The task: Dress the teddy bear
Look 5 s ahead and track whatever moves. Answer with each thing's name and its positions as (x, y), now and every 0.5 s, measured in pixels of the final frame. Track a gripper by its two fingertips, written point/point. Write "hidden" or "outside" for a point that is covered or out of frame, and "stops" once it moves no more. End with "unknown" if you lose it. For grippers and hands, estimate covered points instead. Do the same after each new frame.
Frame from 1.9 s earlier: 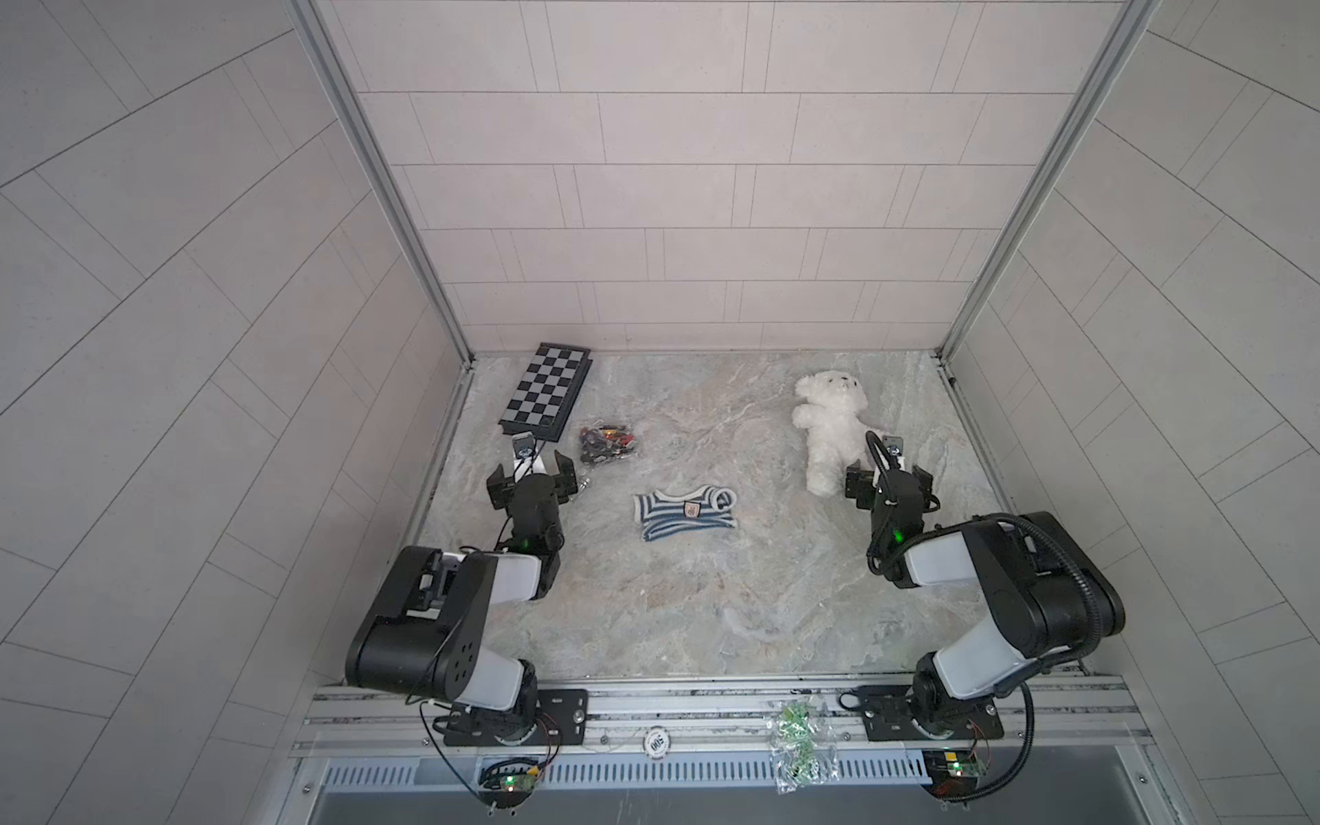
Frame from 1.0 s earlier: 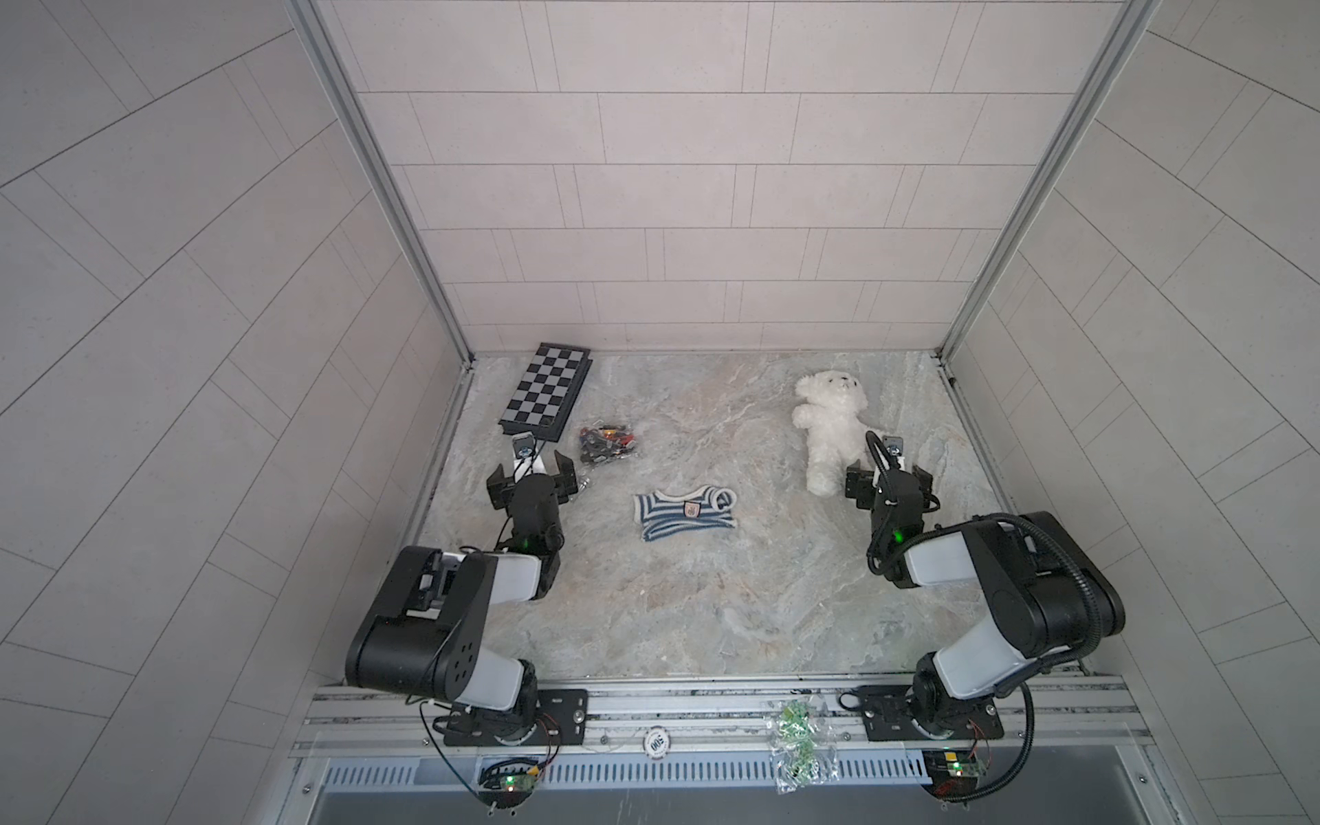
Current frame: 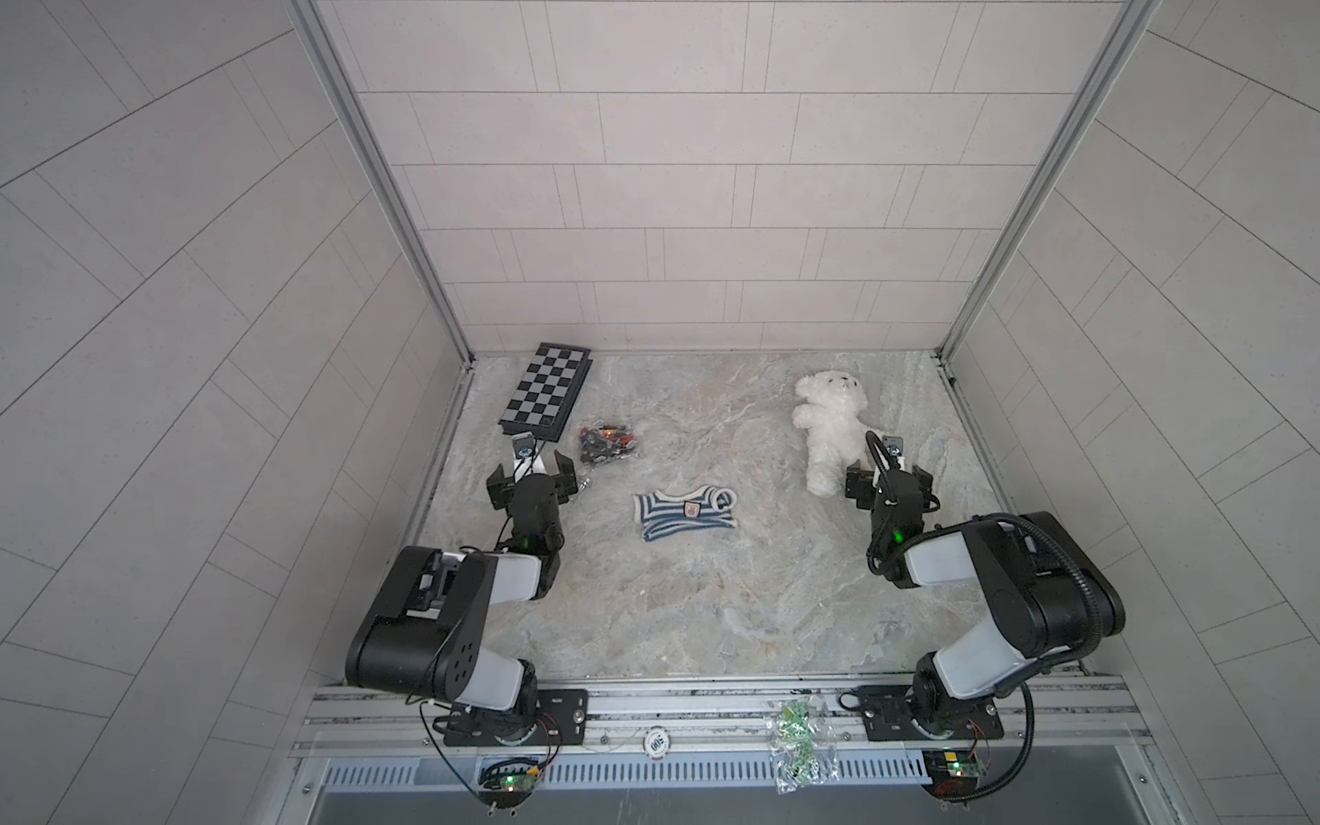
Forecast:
white teddy bear: (835, 437) (835, 437) (835, 437) (835, 437) (837, 437) (840, 437) (846, 436) (817, 441) (710, 484) (651, 523) (654, 542)
left gripper: (497, 472)/(565, 462) (497, 472)/(565, 462) (492, 468)/(562, 457) (522, 462)/(589, 453) (581, 463)/(638, 459) (623, 475)/(676, 474) (633, 476)/(685, 475) (608, 470)/(665, 469) (556, 463)/(623, 461) (546, 469)/(615, 467) (561, 479)/(624, 479)
right gripper: (854, 470)/(924, 476) (854, 469)/(925, 476) (862, 452)/(936, 461) (851, 429)/(923, 435) (831, 420)/(890, 422) (825, 436)/(866, 436) (832, 445)/(865, 445) (814, 462)/(843, 458) (721, 515)/(745, 502) (664, 540)/(689, 525) (677, 515)/(713, 499)

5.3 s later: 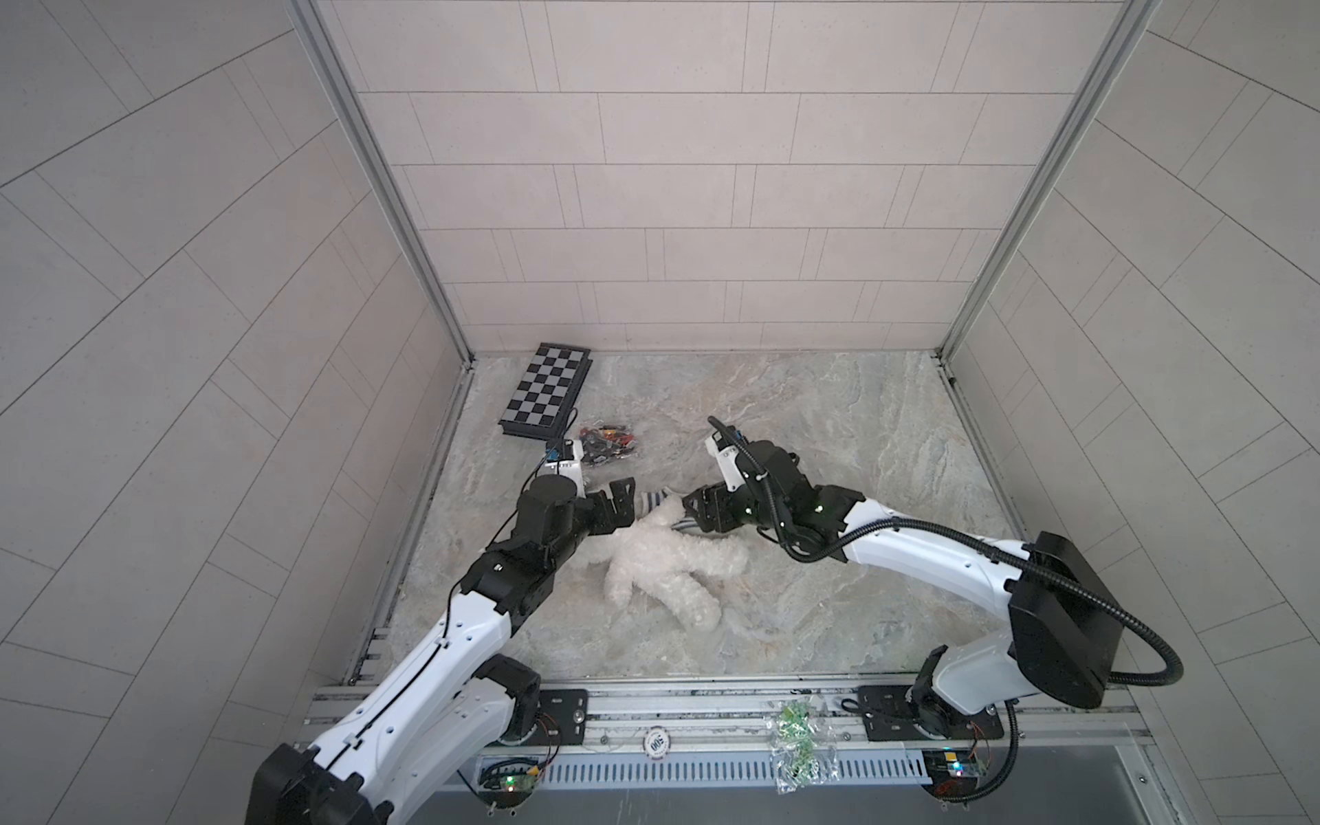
blue and white striped sweater: (691, 511) (692, 511) (719, 502) (759, 488) (778, 483) hidden (780, 483) stops
left gripper: (569, 485)/(629, 485) (587, 496)/(643, 496) (590, 499)/(648, 499) (585, 504)/(642, 504) (578, 517)/(635, 519) (593, 531)/(643, 539) (606, 525)/(651, 530) (611, 516)/(658, 518) (619, 518)/(669, 519) (635, 538)/(681, 542) (641, 535)/(673, 546)
right gripper: (685, 501)/(726, 485) (717, 490)/(739, 484) (746, 489)/(759, 486) (788, 473)/(809, 471) (786, 470)/(821, 465) (703, 522)/(735, 503) (686, 573)/(714, 550) (682, 578)/(708, 556) (721, 532)/(748, 518) (765, 501)/(796, 487) (776, 492)/(804, 483)

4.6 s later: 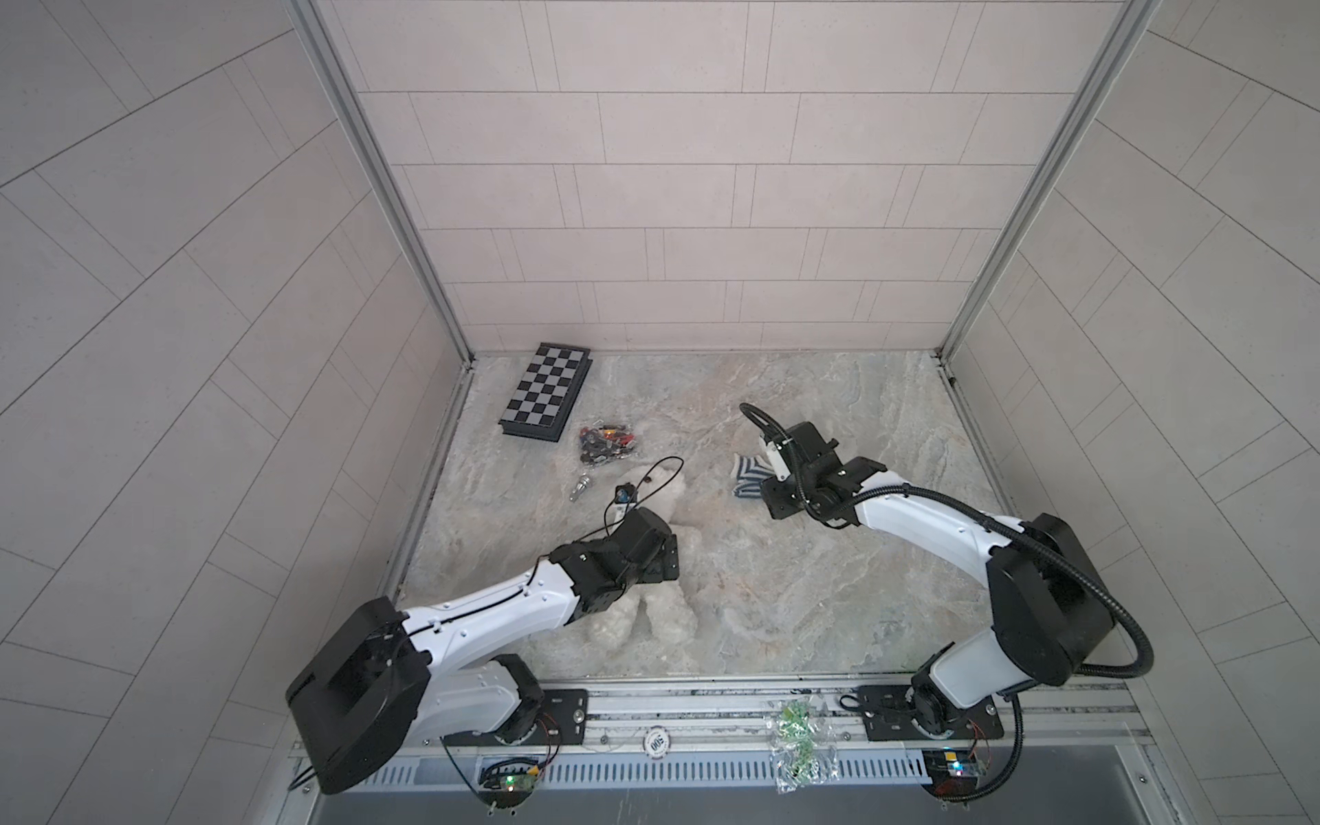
white teddy bear: (650, 557) (654, 555) (672, 567) (679, 569) (679, 569) (676, 567) (666, 560) (656, 553) (648, 547) (651, 549) (667, 563)
left gripper: (629, 540)/(674, 544) (643, 534)/(672, 547) (691, 544)/(714, 561) (679, 532)/(726, 547) (687, 532)/(720, 549) (687, 532)/(709, 547) (671, 530)/(694, 543) (655, 527)/(678, 540) (644, 524)/(667, 537) (646, 528)/(669, 541) (661, 542)/(684, 557)
right gripper: (763, 495)/(794, 483) (780, 491)/(806, 483) (800, 485)/(819, 481) (802, 485)/(817, 481) (800, 485)/(815, 481) (790, 491)/(802, 487) (781, 489)/(794, 485) (773, 488)/(785, 484) stops

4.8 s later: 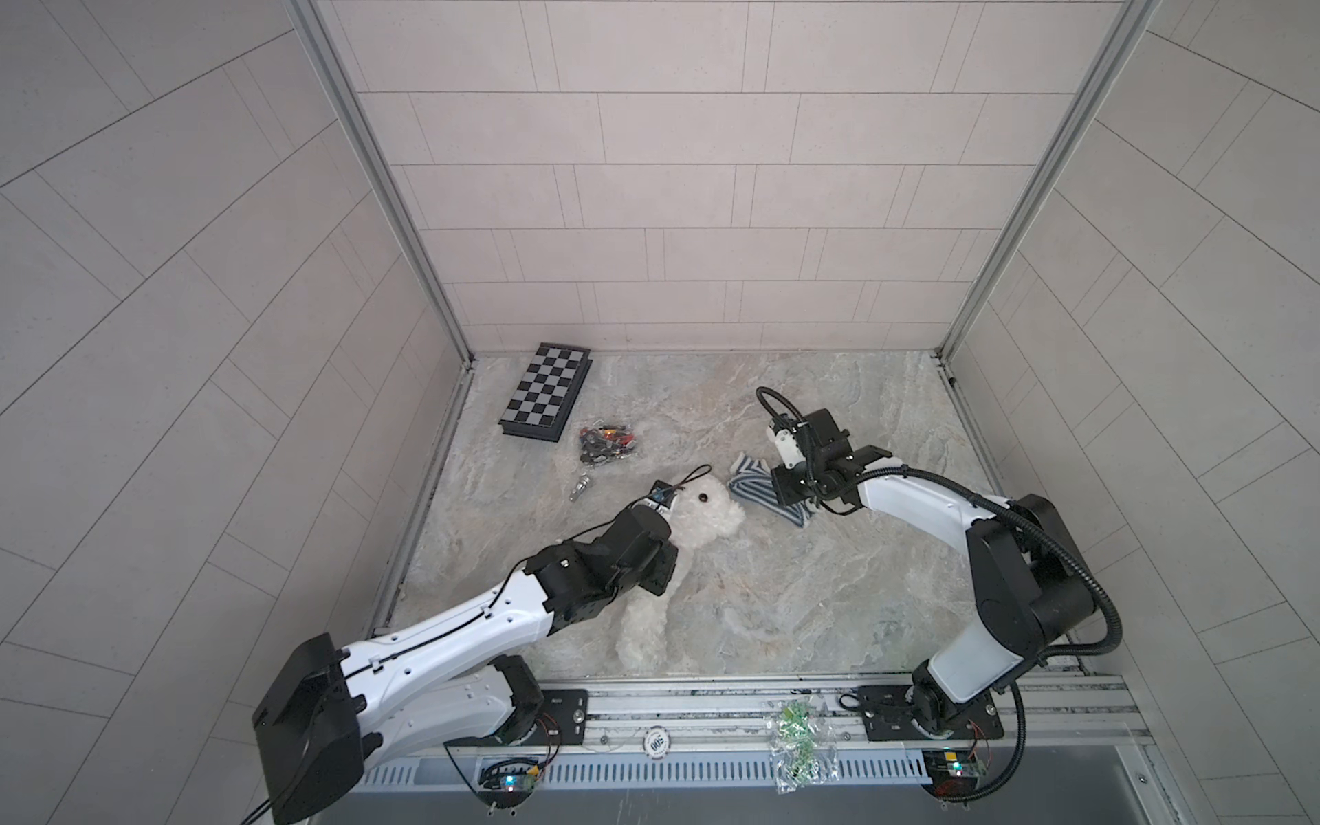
white teddy bear: (660, 557) (679, 573) (697, 590) (688, 575) (678, 569) (672, 564) (669, 560) (667, 551) (665, 542) (656, 544) (648, 552)
blue and white striped sweater: (771, 491) (757, 503) (742, 516) (740, 504) (735, 496) (730, 484) (727, 469) (739, 483) (756, 505) stops
left gripper: (654, 536)/(676, 551) (672, 552)/(694, 567) (691, 567)/(712, 584) (681, 552)/(702, 568) (669, 545)/(691, 561) (661, 542)/(685, 555) (655, 537)/(683, 548) (649, 535)/(677, 544) (642, 533)/(671, 541) (632, 538)/(660, 547) (626, 545)/(653, 554)
right gripper: (773, 487)/(786, 483) (763, 501)/(774, 496) (753, 516)/(763, 509) (749, 523)/(760, 517) (740, 523)/(750, 516) (729, 516)/(740, 509) (721, 505)/(732, 499) (730, 497)/(744, 488) (742, 488)/(761, 477) (774, 485)/(800, 473) (794, 504)/(816, 496)

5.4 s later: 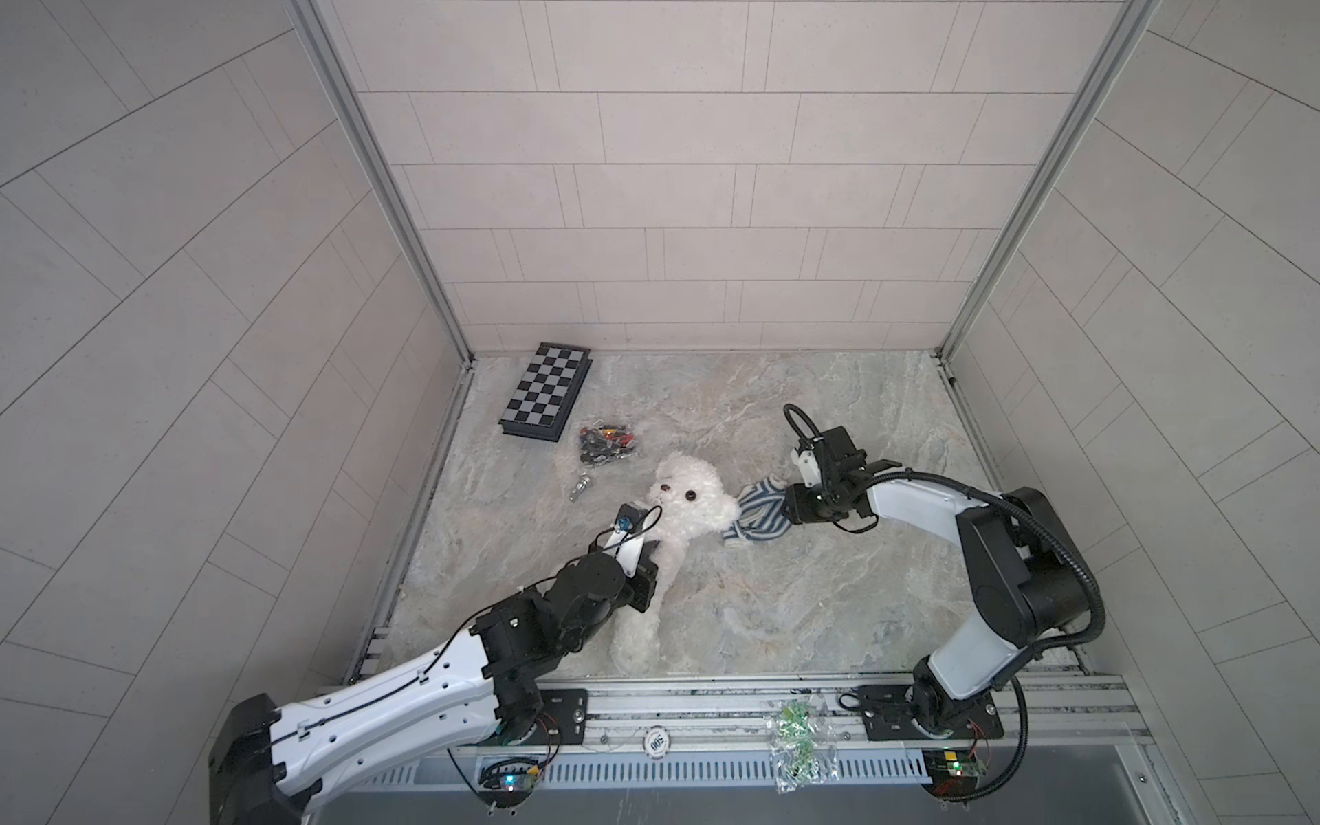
white teddy bear: (652, 549) (652, 549) (639, 552) (626, 555) (619, 557) (619, 557) (621, 556) (621, 555) (622, 555) (627, 557) (639, 572)
blue and white striped sweater: (759, 511) (765, 511) (753, 508) (740, 505) (728, 505) (726, 503) (729, 503) (733, 495) (736, 500) (733, 532) (736, 531)
left gripper: (629, 540)/(658, 549) (629, 540)/(658, 549) (615, 544)/(643, 551) (600, 547)/(628, 553) (592, 549)/(619, 555) (592, 548)/(619, 554) (595, 546)/(621, 552) (595, 544)/(622, 551) (596, 544)/(623, 550) (602, 544)/(629, 551) (619, 557)/(644, 567)
right gripper: (784, 507)/(794, 501) (794, 501)/(804, 497) (755, 504)/(767, 497) (716, 506)/(730, 497) (695, 511)/(712, 503) (715, 492)/(735, 500) (732, 483)/(747, 488) (741, 482)/(751, 485) (745, 496)/(756, 500) (744, 545)/(756, 549) (741, 536)/(753, 537)

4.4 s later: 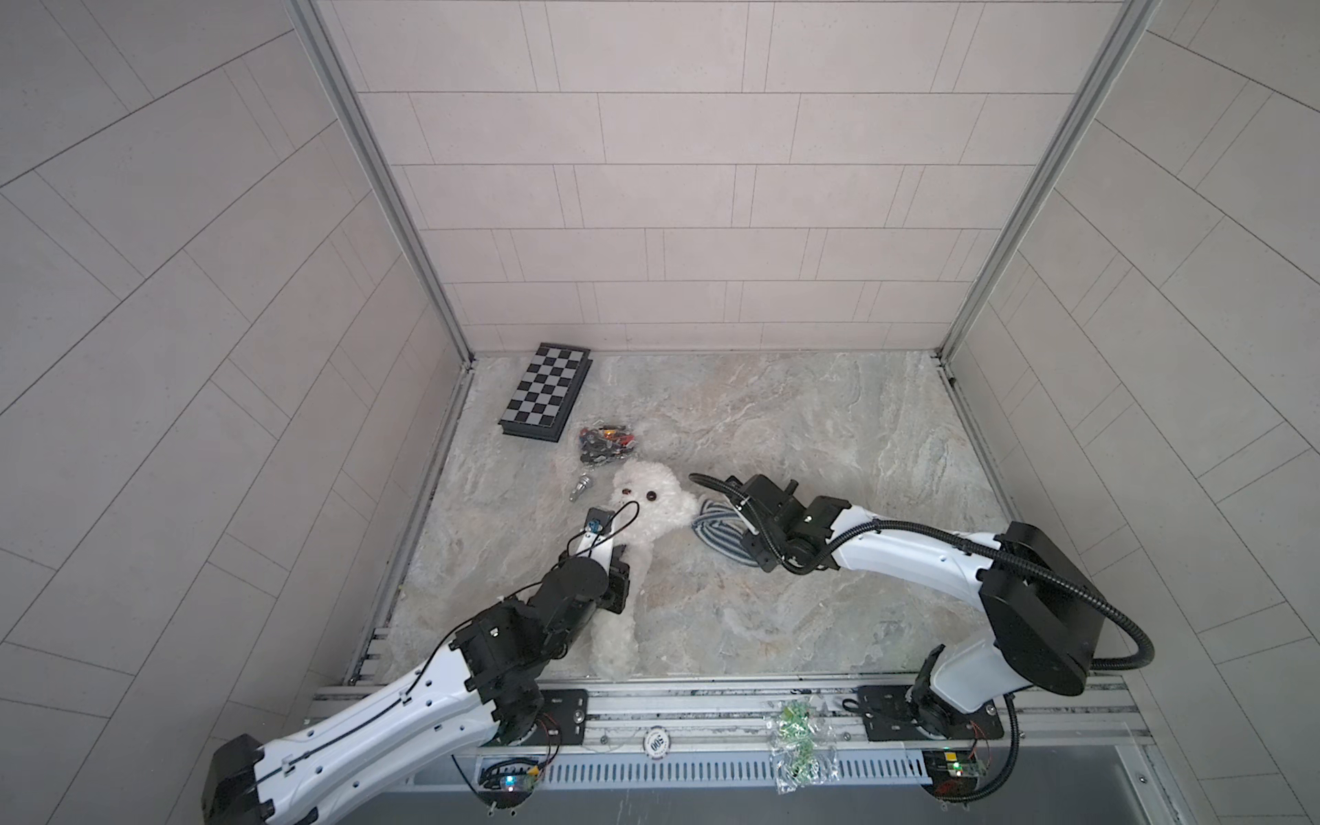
white teddy bear: (625, 555) (637, 570) (649, 585) (660, 597) (670, 598) (679, 600) (682, 593) (677, 583) (673, 564) (675, 544) (687, 537)
blue and white striped sweater: (732, 532) (736, 531) (740, 531) (742, 530) (740, 530) (739, 530) (735, 521) (722, 502) (720, 475) (730, 461) (753, 470)
left gripper: (600, 542)/(627, 549) (617, 555)/(642, 564) (633, 568)/(657, 580) (648, 578)/(671, 592) (658, 580)/(680, 594) (667, 581)/(690, 596) (670, 578)/(693, 592) (663, 565)/(688, 578) (662, 549)/(687, 560) (667, 534)/(690, 544) (682, 535)/(703, 547)
right gripper: (745, 547)/(757, 551) (742, 538)/(753, 539) (739, 528)/(749, 527) (736, 523)/(746, 519) (735, 529)/(746, 524) (734, 535)/(745, 529) (725, 543)/(736, 537) (713, 536)/(724, 528) (716, 518)/(727, 510) (743, 492)/(754, 484) (767, 441)/(791, 428)

